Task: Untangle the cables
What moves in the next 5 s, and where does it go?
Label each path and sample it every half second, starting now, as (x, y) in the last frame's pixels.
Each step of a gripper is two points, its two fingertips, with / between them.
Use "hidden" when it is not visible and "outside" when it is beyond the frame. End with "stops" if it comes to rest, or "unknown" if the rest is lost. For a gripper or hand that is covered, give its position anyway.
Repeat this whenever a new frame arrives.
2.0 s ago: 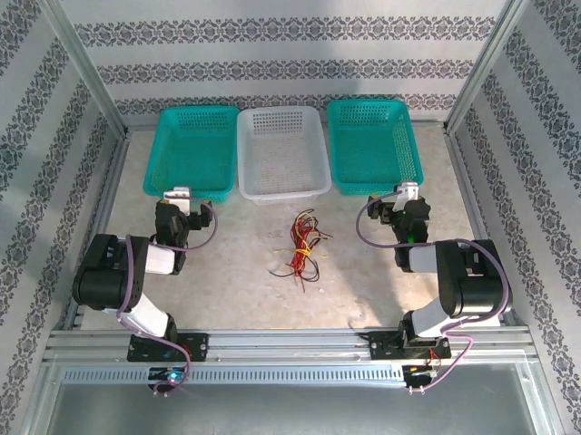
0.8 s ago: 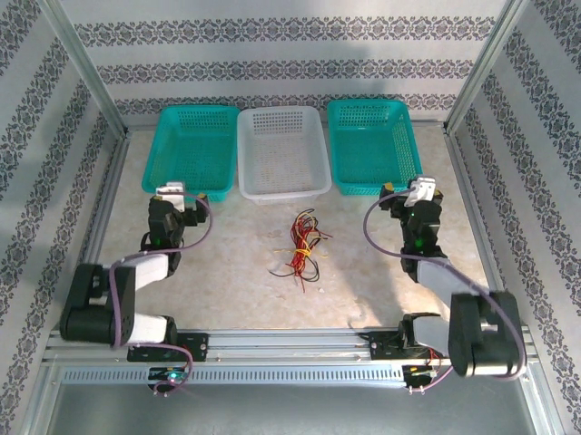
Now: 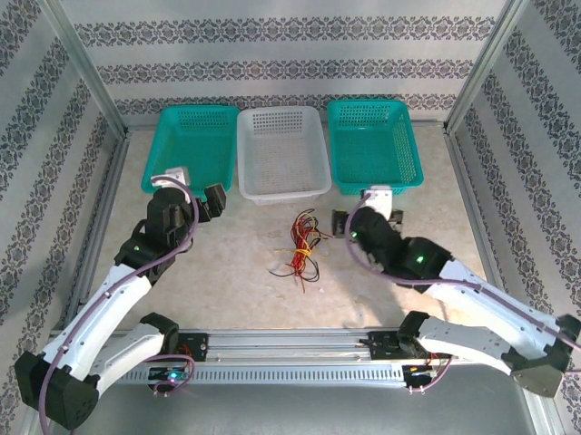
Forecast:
tangled cable bundle: (303, 248) (303, 248) (303, 248) (303, 248) (301, 246) (284, 224) (272, 215) (265, 218) (259, 208) (249, 204) (251, 206)
yellow cable: (303, 248) (303, 248) (303, 248) (303, 248) (302, 245) (285, 225) (273, 217) (267, 222) (262, 213) (254, 200) (255, 202)
black cable: (304, 243) (304, 243) (304, 243) (304, 243) (302, 241) (284, 218) (271, 209) (262, 211) (253, 200) (242, 197) (244, 200)
black cable: (304, 249) (304, 249) (304, 249) (304, 249) (302, 247) (284, 225) (272, 217) (264, 219) (256, 208) (245, 203) (247, 205)
robot's left gripper: (183, 193)/(217, 188) (201, 193)/(228, 184) (217, 202)/(236, 194) (231, 202)/(249, 196) (233, 206)/(252, 200) (253, 203)/(268, 200) (265, 205)/(270, 198) (267, 195)/(266, 191) (264, 189)/(264, 189) (240, 188)/(241, 186) (244, 190)/(244, 189)
robot's right gripper: (345, 210)/(383, 212) (301, 232)/(337, 231) (292, 244)/(314, 242) (296, 249)/(315, 249) (306, 246)/(306, 246) (295, 215)/(296, 215) (280, 212)/(280, 212) (276, 215)/(276, 215) (275, 212)/(287, 204) (310, 206)/(347, 199) (297, 197)/(334, 191)

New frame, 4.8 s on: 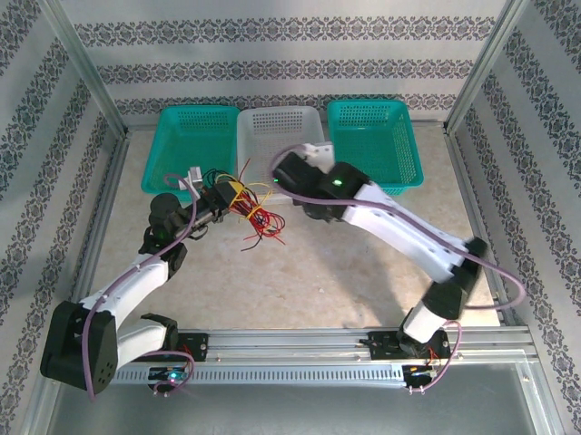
tangled cable bundle: (250, 207) (252, 206) (253, 205) (253, 205) (253, 205) (258, 192) (248, 171) (236, 173) (225, 180) (214, 188) (212, 181)
yellow cable: (254, 202) (255, 202) (256, 201) (256, 201) (256, 201) (265, 189) (255, 168) (247, 169) (241, 175) (234, 180) (230, 180)
black cable: (243, 200) (245, 199) (246, 198) (246, 198) (246, 198) (250, 185) (241, 163) (228, 166) (216, 174) (204, 183) (202, 177)
black cable: (246, 206) (248, 205) (249, 204) (249, 204) (249, 204) (254, 191) (244, 169) (233, 171) (222, 179) (211, 187) (209, 181)
robot's left gripper: (240, 188)/(241, 186) (245, 188)/(245, 187) (246, 185)/(245, 184) (247, 185)/(246, 184) (247, 185)/(246, 184) (249, 174)/(248, 173) (238, 146)/(236, 145) (211, 133)/(211, 133) (196, 153)/(196, 152) (202, 174)/(203, 173) (226, 169)/(225, 169)
robot's right gripper: (308, 185)/(345, 182) (290, 180)/(312, 182) (268, 190)/(273, 190) (273, 192)/(281, 192) (271, 195)/(279, 195) (285, 189)/(285, 189) (275, 182)/(275, 182) (263, 199)/(263, 199) (263, 189)/(263, 189) (284, 159)/(284, 159) (307, 145)/(308, 145)

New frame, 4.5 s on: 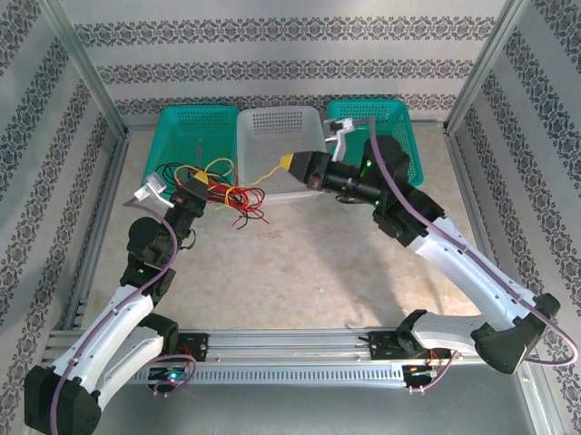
tangled cable bundle: (214, 188) (212, 181) (210, 175) (208, 172) (210, 184) (211, 195) (221, 211) (260, 239) (282, 252) stops
yellow cable: (234, 180) (230, 180) (225, 179) (228, 178) (261, 173) (295, 169) (323, 165) (328, 166) (322, 179) (303, 193) (297, 192)
black cable: (204, 183) (202, 177) (200, 171) (198, 168) (198, 179) (199, 190) (208, 204) (252, 227) (276, 236) stops
black cable: (211, 187) (209, 181) (207, 175) (205, 172) (205, 183) (205, 193) (213, 207) (255, 230) (277, 237) stops
robot's left gripper: (201, 174)/(203, 173) (226, 170)/(226, 170) (207, 149)/(206, 149) (194, 155)/(194, 155) (190, 176)/(190, 176) (187, 185)/(187, 185) (208, 196)/(209, 195) (254, 222)/(262, 219) (232, 202)/(257, 204) (273, 180)/(290, 196) (278, 193)/(287, 208)
robot's right gripper: (283, 160)/(283, 160) (308, 144)/(308, 144) (267, 201)/(267, 201) (249, 221)/(250, 221) (323, 130)/(323, 130) (406, 128)/(406, 128) (427, 129)/(427, 130) (415, 136)/(415, 136) (404, 138)/(404, 138) (351, 144)/(351, 145) (330, 139)/(330, 139)

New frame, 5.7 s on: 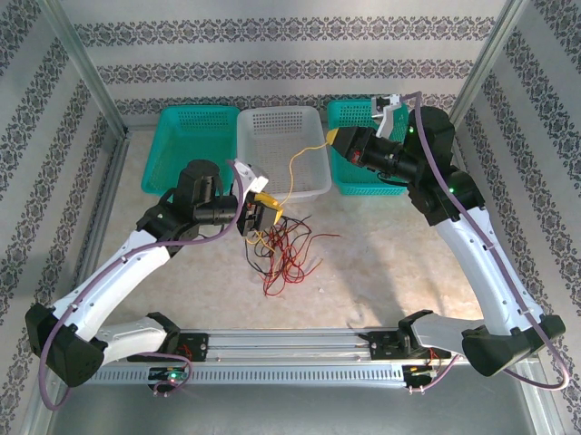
yellow cable: (290, 190) (287, 187) (280, 184) (231, 134) (187, 109) (188, 137) (188, 148) stops
black cable: (277, 237) (277, 237) (277, 237) (277, 237) (277, 237) (277, 237) (277, 237) (277, 237) (277, 235) (276, 226) (275, 217)
robot's left gripper: (277, 204)/(282, 211) (275, 202)/(282, 210) (277, 203)/(277, 203) (235, 157)/(235, 157) (195, 121)/(196, 121) (200, 158)/(215, 150) (219, 176)/(230, 166) (199, 156)/(215, 147) (220, 203)/(232, 200) (244, 212)/(256, 211) (266, 225)/(276, 223)
robot's right gripper: (328, 136)/(328, 136) (326, 135)/(327, 135) (325, 137)/(325, 137) (342, 161)/(354, 168) (331, 192)/(345, 198) (327, 193)/(341, 199) (302, 227)/(318, 229) (276, 235)/(291, 238) (271, 233)/(279, 235) (276, 229)/(277, 229) (277, 199)/(277, 199)

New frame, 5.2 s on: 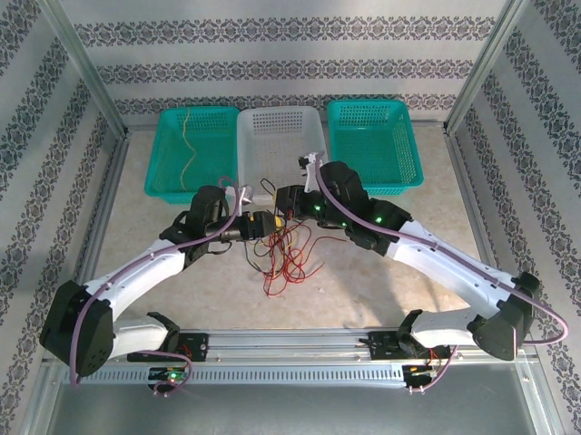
black cable: (275, 214) (302, 180) (342, 150) (367, 139) (358, 159) (355, 171) (350, 176) (351, 168) stops
black cable: (280, 237) (280, 237) (280, 237) (280, 237) (280, 237) (280, 237) (280, 237) (280, 237) (280, 237) (282, 221) (284, 202)
robot's left gripper: (270, 226)/(280, 224) (274, 224)/(283, 222) (263, 226)/(274, 223) (264, 217)/(277, 214) (259, 197)/(272, 192) (250, 195)/(263, 189) (242, 219)/(256, 213) (255, 230)/(272, 225) (273, 238)/(284, 236) (282, 220)/(282, 220) (285, 194)/(285, 194)
robot's right gripper: (275, 195)/(275, 195) (293, 169)/(293, 169) (356, 120)/(356, 120) (375, 99)/(375, 100) (358, 147)/(360, 148) (342, 174)/(346, 175) (341, 188)/(344, 188) (340, 164)/(358, 164) (344, 167)/(363, 169) (332, 194)/(350, 198) (301, 199)/(319, 203)

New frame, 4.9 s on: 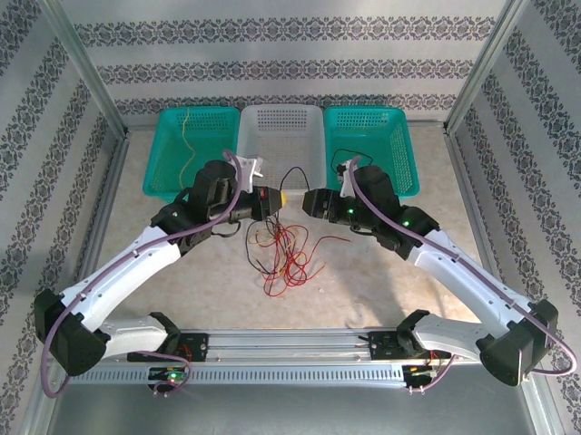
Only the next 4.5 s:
black cable: (283, 208) (289, 179) (293, 157) (292, 159) (294, 165) (328, 151) (352, 149) (346, 162) stops
robot's left gripper: (284, 197)/(285, 197) (287, 165)/(287, 165) (286, 152)/(286, 152) (286, 151)/(286, 150) (281, 155)/(281, 155) (253, 173)/(271, 168) (246, 211)/(264, 206) (240, 223)/(260, 219) (261, 251)/(275, 250) (269, 245)/(282, 245)
robot's right gripper: (305, 200)/(322, 204) (286, 203)/(303, 202) (281, 188)/(299, 186) (277, 181)/(293, 178) (283, 181)/(284, 181) (337, 133)/(337, 133) (368, 115)/(372, 118) (348, 137)/(365, 144) (326, 226)/(342, 230) (311, 242)/(323, 246)

